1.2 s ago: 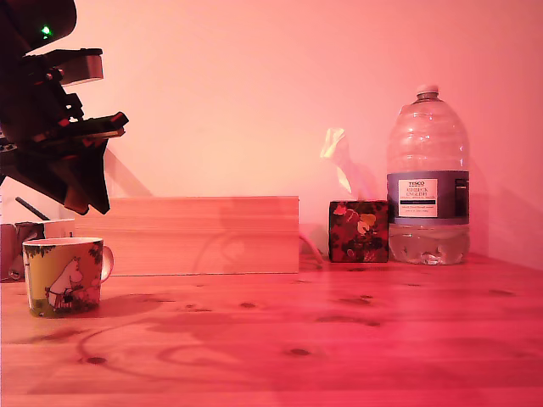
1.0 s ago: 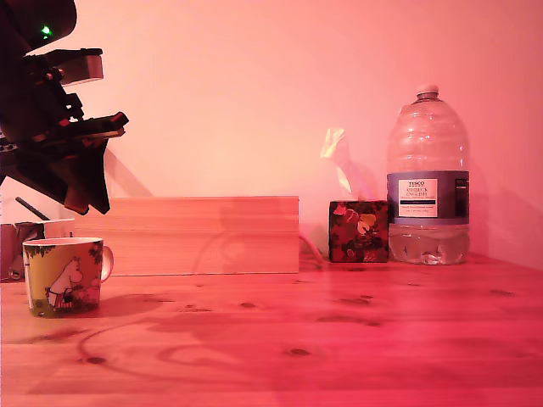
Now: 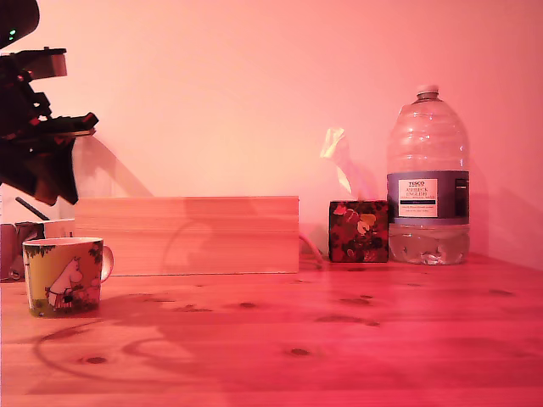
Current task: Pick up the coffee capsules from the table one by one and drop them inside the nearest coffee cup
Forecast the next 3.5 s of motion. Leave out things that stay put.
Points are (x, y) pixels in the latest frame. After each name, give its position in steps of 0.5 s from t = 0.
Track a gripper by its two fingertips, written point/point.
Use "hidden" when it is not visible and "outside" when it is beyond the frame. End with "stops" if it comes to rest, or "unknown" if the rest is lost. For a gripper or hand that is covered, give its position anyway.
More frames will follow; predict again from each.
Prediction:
black robot gripper: (52, 205)/(74, 204) (56, 201)/(78, 200) (57, 201)/(82, 199) (54, 207)/(88, 203) (51, 212)/(95, 206) (51, 189)/(87, 184) (53, 147)/(70, 144) (53, 122)/(59, 120)

